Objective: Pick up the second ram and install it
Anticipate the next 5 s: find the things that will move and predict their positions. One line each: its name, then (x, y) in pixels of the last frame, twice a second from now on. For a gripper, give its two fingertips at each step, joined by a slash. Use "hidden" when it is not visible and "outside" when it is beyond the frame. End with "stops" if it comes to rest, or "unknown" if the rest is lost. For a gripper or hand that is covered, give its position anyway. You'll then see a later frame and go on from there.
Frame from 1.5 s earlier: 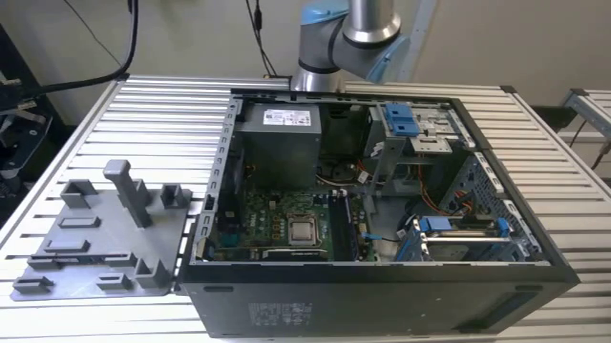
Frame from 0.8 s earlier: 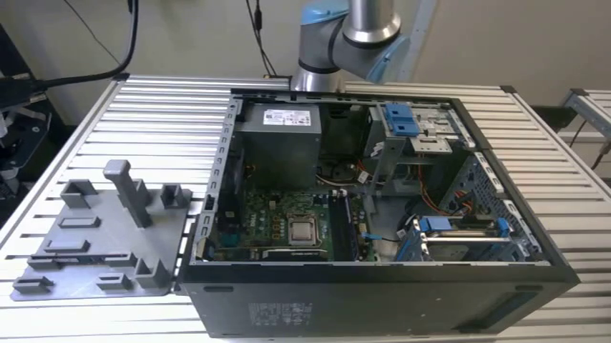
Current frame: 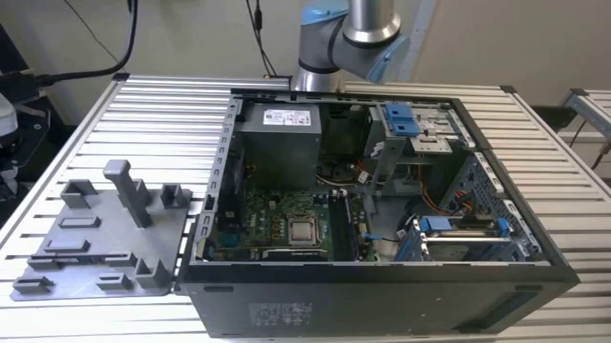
gripper: (6, 200)/(5, 200) (5, 201)/(5, 201) (5, 202)/(4, 202) (5, 202)/(4, 202) (5, 203)/(4, 203) (4, 204)/(4, 204) (5, 204)/(4, 204) (11, 201)/(10, 201) (19, 197)/(18, 198) (24, 196)/(23, 196) (29, 192)/(28, 192)

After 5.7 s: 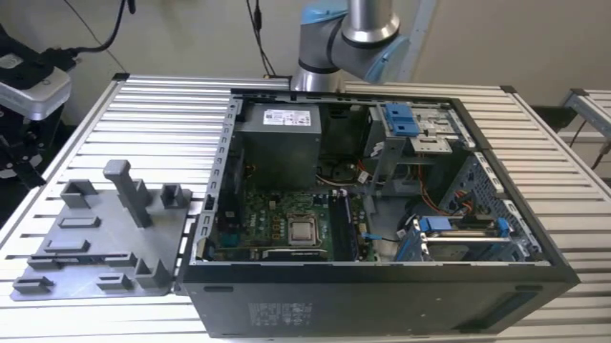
gripper: (31, 188)/(31, 188) (31, 188)/(30, 189) (30, 189)/(30, 189) (30, 190)/(29, 190) (30, 191)/(29, 191) (30, 192)/(30, 192) (29, 192)/(29, 193) (29, 192)/(29, 193) (31, 191)/(27, 194) (37, 185)/(20, 201) (38, 184)/(19, 201)

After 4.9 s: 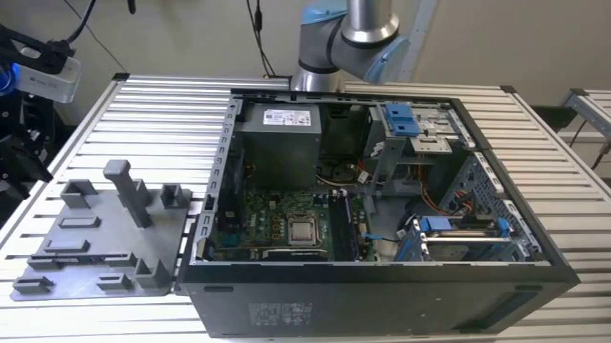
gripper: (38, 184)/(19, 201) (39, 185)/(20, 202) (41, 187)/(22, 205) (42, 189)/(25, 207) (43, 190)/(25, 208) (44, 191)/(26, 209) (45, 193)/(28, 211) (47, 195)/(29, 212) (48, 196)/(31, 213) (50, 198)/(32, 215) (51, 200)/(34, 217)

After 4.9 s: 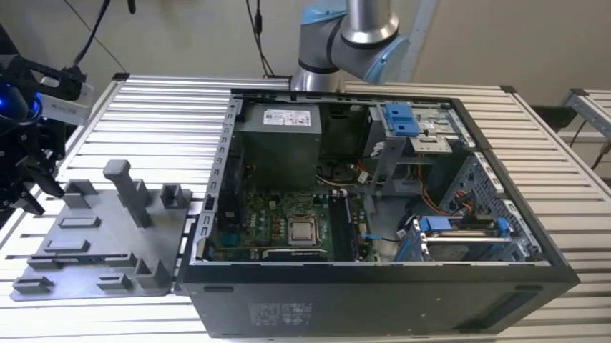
gripper: (51, 200)/(34, 217) (53, 202)/(36, 219) (54, 204)/(38, 221) (58, 206)/(43, 224) (61, 207)/(47, 225) (62, 208)/(49, 225) (59, 209)/(46, 226) (59, 211)/(47, 229) stops

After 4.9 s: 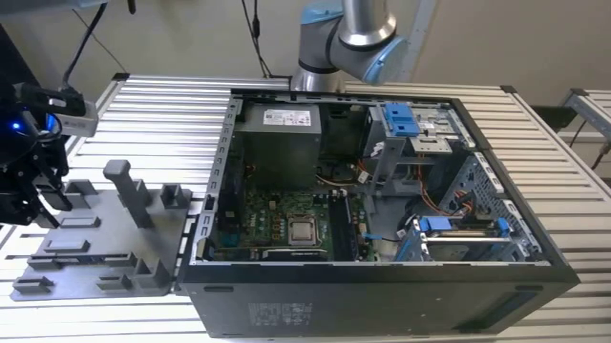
gripper: (60, 214)/(49, 232) (61, 215)/(50, 233) (62, 217)/(51, 234) (62, 219)/(52, 236) (64, 221)/(53, 238) (65, 223)/(55, 240) (65, 224)/(56, 242) (66, 227)/(56, 244) (67, 230)/(57, 247) (67, 235)/(58, 252) (67, 239)/(58, 257)

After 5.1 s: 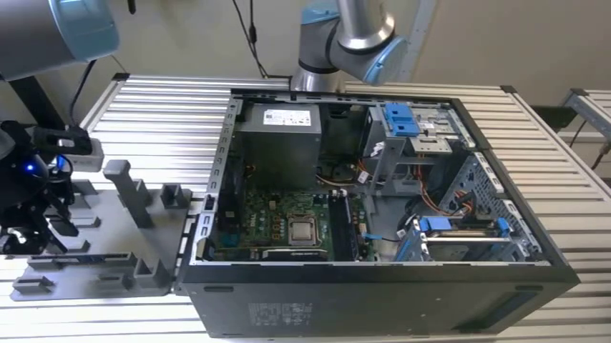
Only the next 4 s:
gripper: (67, 240)/(58, 257) (70, 242)/(61, 259) (72, 245)/(63, 262) (73, 248)/(65, 265) (76, 251)/(68, 268) (79, 253)/(71, 270) stops

